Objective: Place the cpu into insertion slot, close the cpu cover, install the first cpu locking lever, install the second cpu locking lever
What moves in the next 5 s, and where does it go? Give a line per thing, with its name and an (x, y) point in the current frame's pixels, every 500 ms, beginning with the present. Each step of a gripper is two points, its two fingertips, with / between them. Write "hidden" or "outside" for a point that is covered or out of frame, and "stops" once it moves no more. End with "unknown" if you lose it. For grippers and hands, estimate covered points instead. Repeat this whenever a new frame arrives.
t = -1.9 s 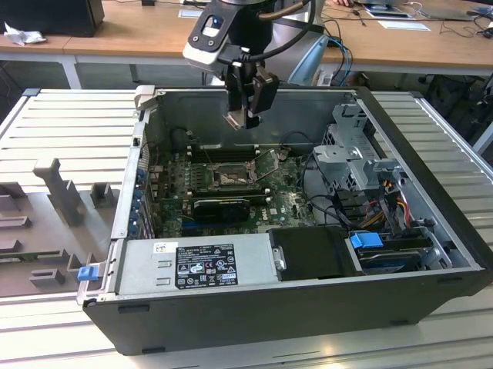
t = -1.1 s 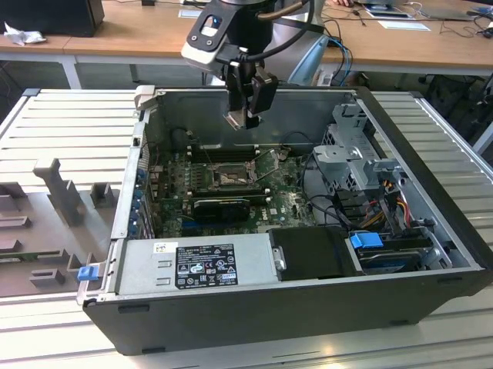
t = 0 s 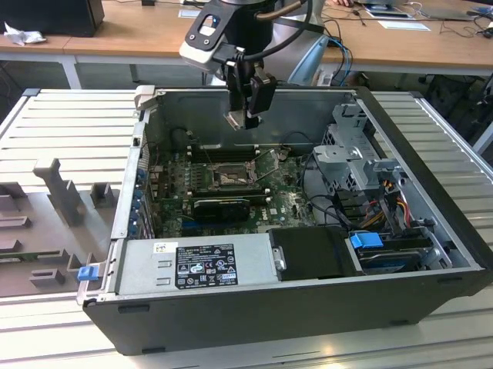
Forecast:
silver cpu chip: (243, 118) (243, 118) (244, 119) (244, 119) (244, 120) (244, 121) (244, 123) (244, 127) (244, 132) (244, 136) (243, 140)
gripper: (249, 128)/(238, 112) (249, 128)/(238, 113) (249, 129)/(239, 113) (248, 129)/(240, 113) (248, 130)/(241, 114) (247, 131)/(242, 114) (247, 134)/(242, 118) (246, 139)/(242, 123) (245, 141)/(243, 125) (244, 145)/(243, 128) (244, 150)/(243, 133)

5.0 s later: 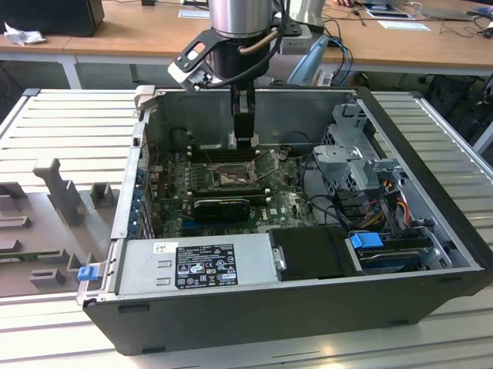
silver cpu chip: (243, 140) (243, 142) (243, 145) (242, 148) (242, 150) (241, 151) (241, 153) (241, 154) (241, 156) (241, 157) (240, 161)
gripper: (244, 150)/(243, 133) (244, 153)/(241, 136) (244, 153)/(241, 137) (244, 156)/(240, 139) (243, 161)/(240, 144) (243, 162)/(240, 146) (242, 163)/(240, 146) (242, 165)/(240, 148) (242, 166)/(239, 150) (242, 168)/(239, 151) (241, 172)/(239, 155)

